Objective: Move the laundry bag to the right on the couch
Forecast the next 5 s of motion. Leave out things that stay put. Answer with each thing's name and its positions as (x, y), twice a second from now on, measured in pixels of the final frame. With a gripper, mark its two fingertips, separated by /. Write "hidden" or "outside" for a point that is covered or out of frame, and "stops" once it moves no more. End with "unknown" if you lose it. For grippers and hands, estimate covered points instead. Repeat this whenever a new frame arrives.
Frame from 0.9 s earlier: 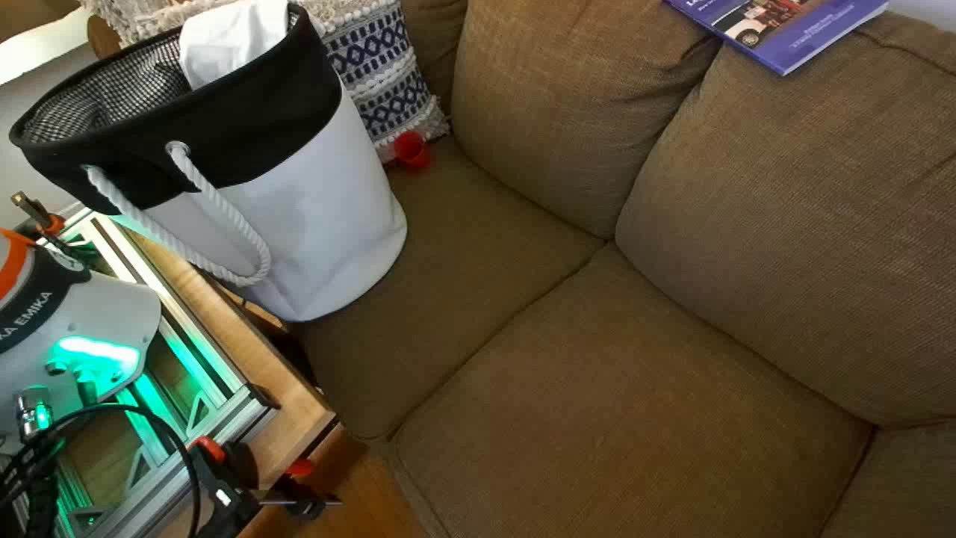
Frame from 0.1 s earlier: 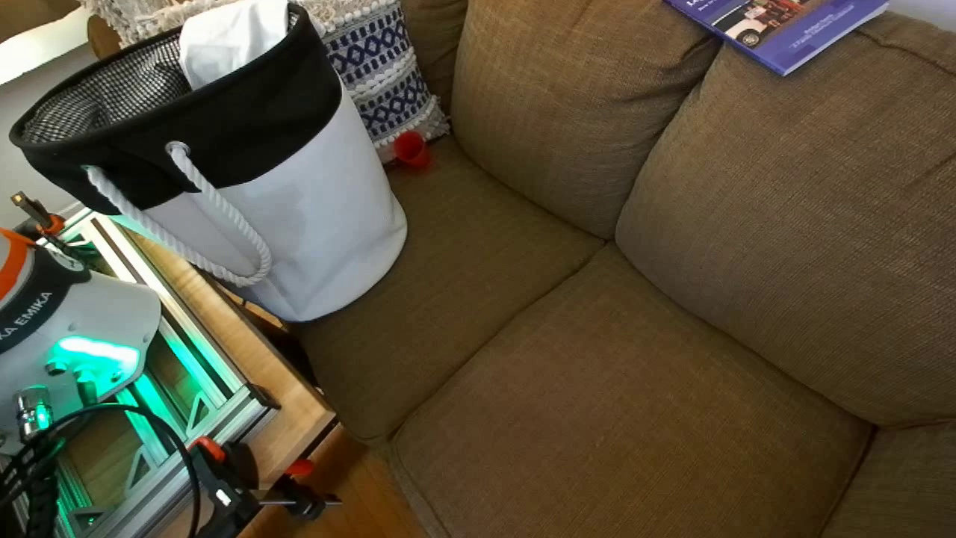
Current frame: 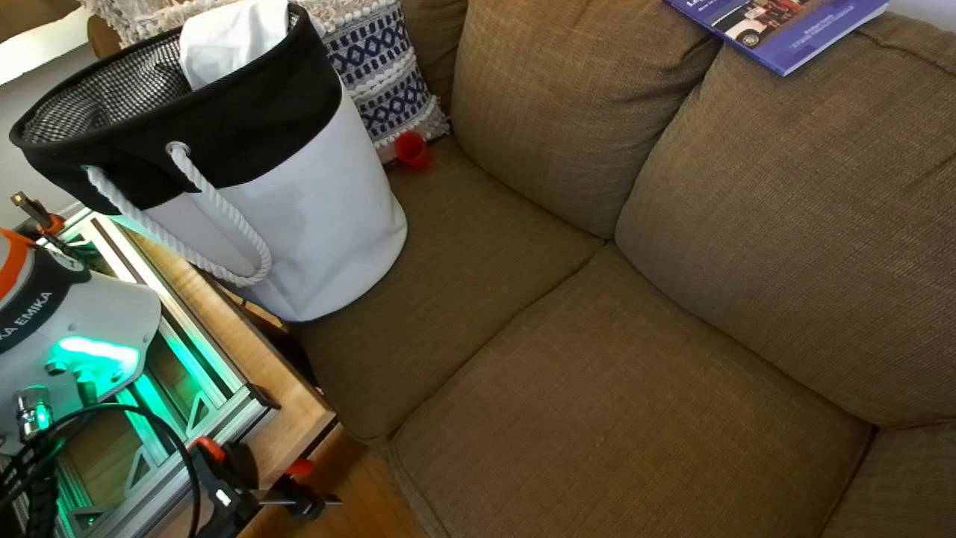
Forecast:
black and white laundry bag: (239, 167) (239, 167) (239, 167) (239, 167) (239, 167) (239, 167) (259, 156) (398, 143) (426, 150) (422, 136) (408, 148)
black robot gripper: outside outside outside (223, 64)/(296, 54) (247, 60)/(295, 60) (285, 70)/(292, 71) (297, 64)/(305, 67) outside outside outside outside

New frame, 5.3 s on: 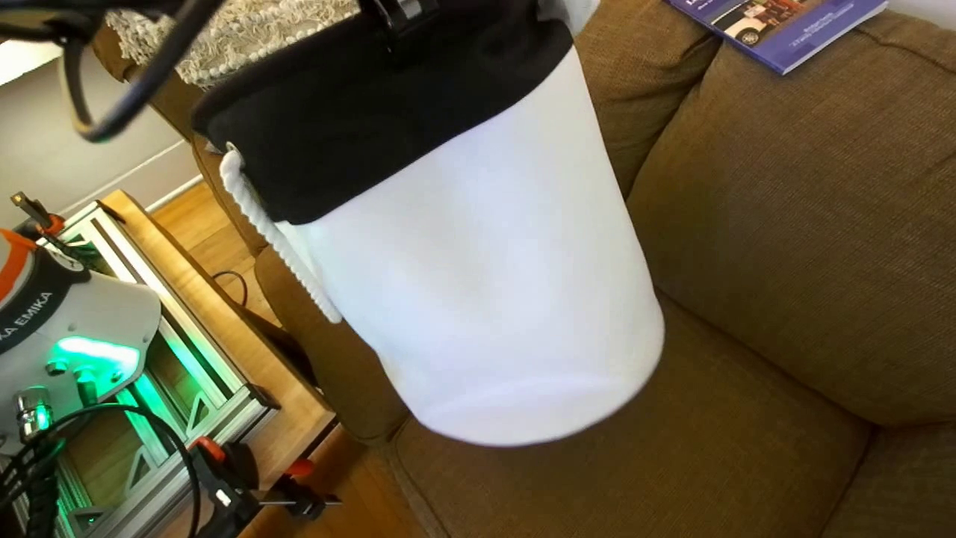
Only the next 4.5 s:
black and white laundry bag: (445, 209) (445, 212) (408, 152) (448, 218) (460, 254) (452, 249) (445, 215) (437, 182) (434, 191) (436, 251)
white cloth: (550, 12) (533, 20) hidden (550, 55) (590, 98) (653, 82) (641, 52) (629, 21) (595, 58) (544, 167)
black robot gripper: (397, 43)/(403, 49) (402, 43)/(408, 49) outside (462, 135)/(468, 143) (489, 172)/(495, 181) (471, 124)/(476, 134) outside outside outside outside

